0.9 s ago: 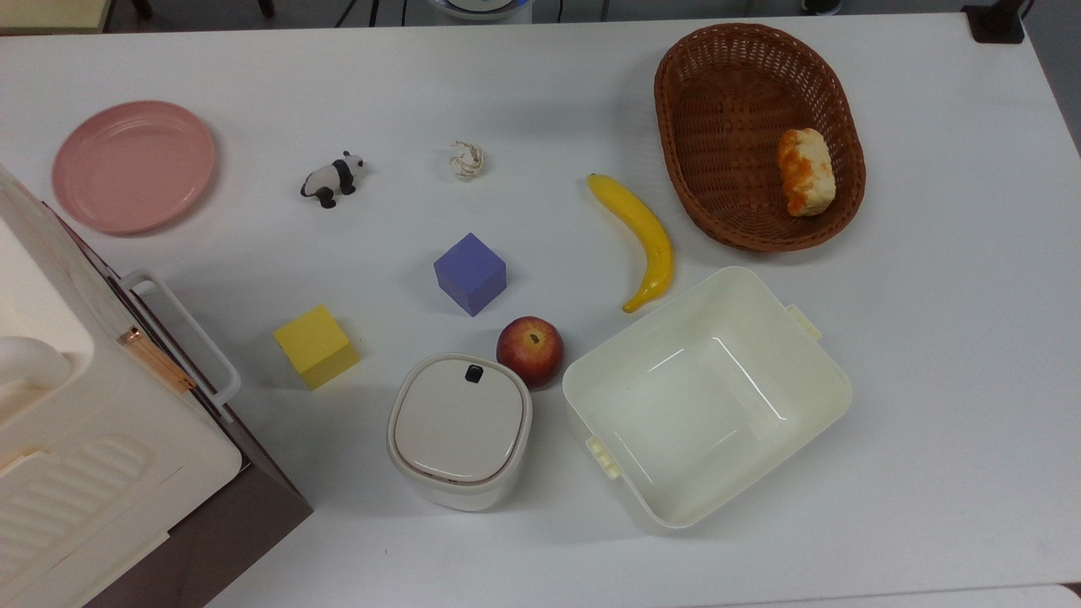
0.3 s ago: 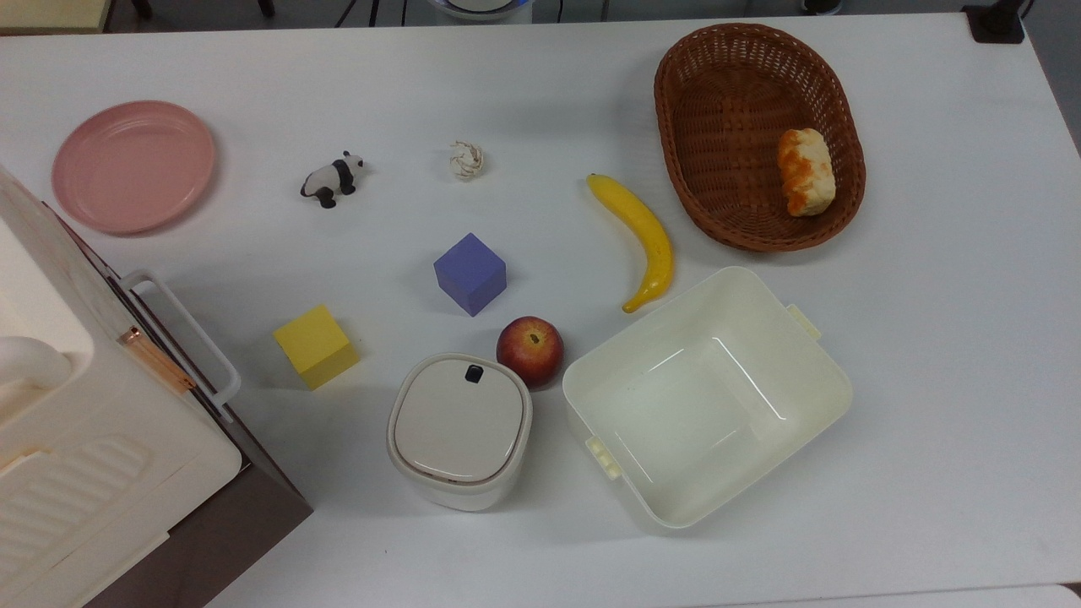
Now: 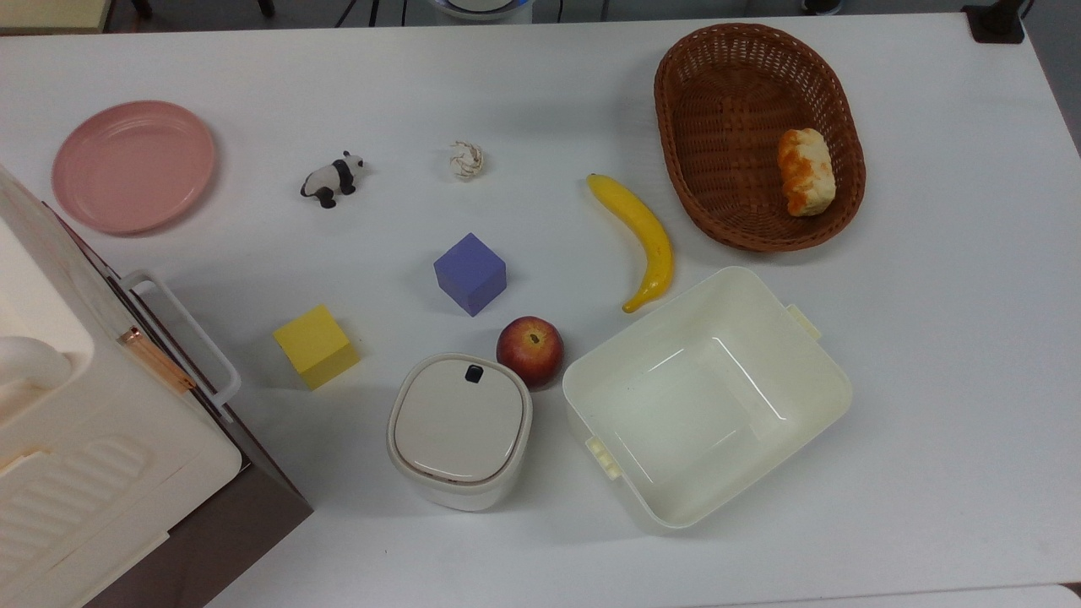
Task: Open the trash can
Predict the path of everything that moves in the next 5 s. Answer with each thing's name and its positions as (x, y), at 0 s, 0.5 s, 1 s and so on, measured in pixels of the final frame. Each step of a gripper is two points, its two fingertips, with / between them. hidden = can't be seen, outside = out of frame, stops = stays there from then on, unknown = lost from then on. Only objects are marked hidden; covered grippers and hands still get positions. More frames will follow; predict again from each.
gripper: outside outside (399, 5)/(490, 6) (400, 6)/(489, 7) (440, 16)/(453, 16) (443, 52)/(444, 52) (423, 250)/(424, 251) (424, 351)/(425, 351) (463, 365)/(464, 365) (463, 369)/(463, 369) (470, 376)/(471, 376)

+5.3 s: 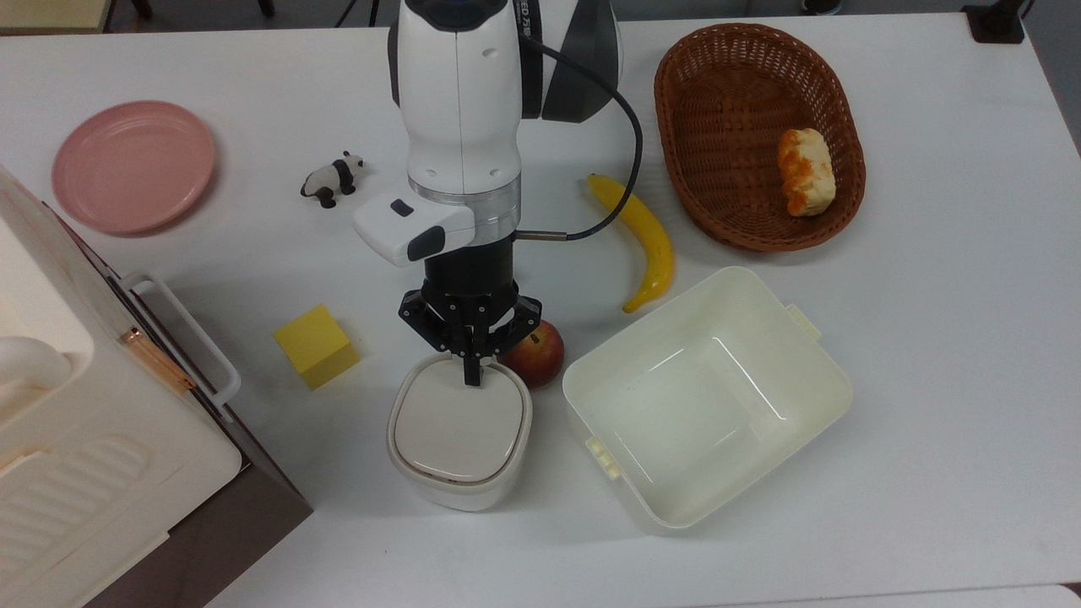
gripper: (475, 380)/(476, 380) (473, 381)/(473, 381) (465, 382)/(466, 382) (463, 382)/(464, 382) (463, 383)/(464, 383) (468, 376)/(469, 376) (434, 259)/(435, 259) (439, 132)/(467, 134) (362, 51)/(459, 54) (353, 44)/(450, 45) (365, 35)/(460, 33)

